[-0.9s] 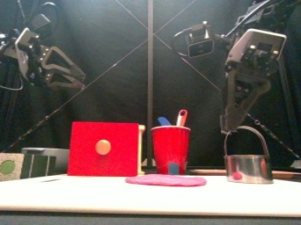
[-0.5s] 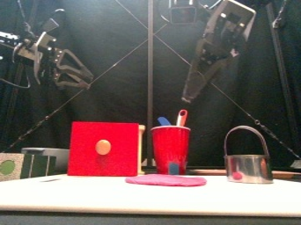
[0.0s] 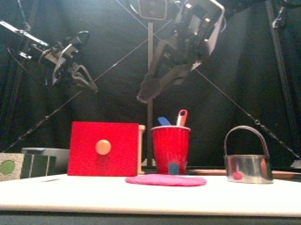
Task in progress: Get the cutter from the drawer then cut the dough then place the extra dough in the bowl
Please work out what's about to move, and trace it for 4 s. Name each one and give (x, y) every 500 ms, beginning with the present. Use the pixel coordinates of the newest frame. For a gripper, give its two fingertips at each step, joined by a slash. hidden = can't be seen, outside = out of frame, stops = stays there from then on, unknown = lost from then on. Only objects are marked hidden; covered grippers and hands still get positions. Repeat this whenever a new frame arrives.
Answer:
left gripper: (98, 90)/(96, 93) (101, 104)/(99, 107) (111, 115)/(109, 117) (118, 122)/(116, 124) (120, 124)/(118, 126) stops
right gripper: (143, 103)/(138, 99) (108, 120)/(103, 116) (96, 135)/(91, 131) (89, 147)/(86, 143) (90, 151)/(87, 148) (90, 152)/(87, 148) (93, 153)/(90, 150) (96, 154)/(93, 151) (97, 155)/(95, 152)

